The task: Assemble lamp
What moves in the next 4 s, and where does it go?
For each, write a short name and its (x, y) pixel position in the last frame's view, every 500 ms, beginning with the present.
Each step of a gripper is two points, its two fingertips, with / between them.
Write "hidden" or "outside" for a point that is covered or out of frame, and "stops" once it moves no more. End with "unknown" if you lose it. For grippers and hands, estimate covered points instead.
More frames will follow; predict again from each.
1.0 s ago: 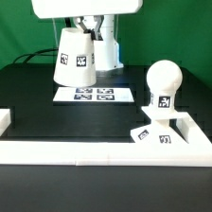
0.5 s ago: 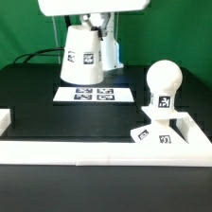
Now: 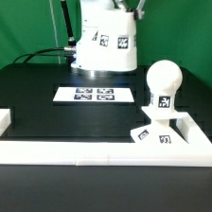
white lamp shade: (116, 41) (128, 33) (141, 24) (159, 21) (169, 45) (165, 58) (162, 74) (163, 84) (158, 90)
white lamp base: (160, 130) (160, 130) (160, 130) (160, 130) (160, 130) (160, 130) (159, 130) (160, 130) (156, 129)
gripper: (133, 19)/(136, 18) (142, 13)/(144, 13) (157, 3)/(160, 3) outside (194, 20)/(197, 19) (185, 35)/(188, 35) (181, 46)/(184, 46) (184, 62)/(187, 62) (179, 61)/(196, 60)

